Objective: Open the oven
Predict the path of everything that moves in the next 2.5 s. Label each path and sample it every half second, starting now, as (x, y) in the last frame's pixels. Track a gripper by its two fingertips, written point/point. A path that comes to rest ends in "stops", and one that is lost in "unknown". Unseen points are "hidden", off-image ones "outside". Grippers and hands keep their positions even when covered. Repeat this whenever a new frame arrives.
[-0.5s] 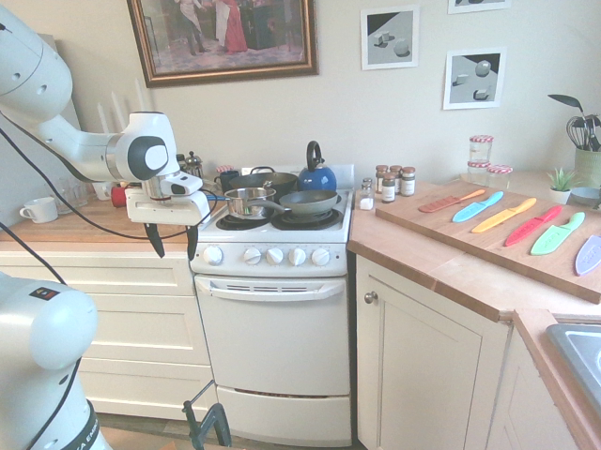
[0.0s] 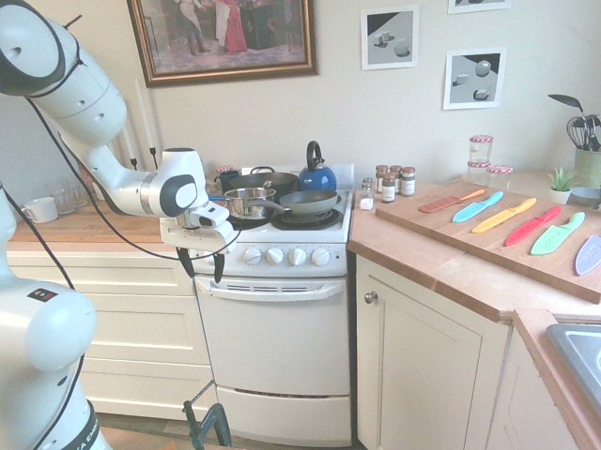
white oven door: (275, 335) (275, 335) (275, 335) (273, 340) (270, 349) (267, 357)
robot gripper: (192, 278)/(217, 282) (216, 281)/(241, 284) (232, 287)/(258, 289) (247, 304)/(275, 305) (265, 328)/(295, 328) (283, 351)/(315, 351)

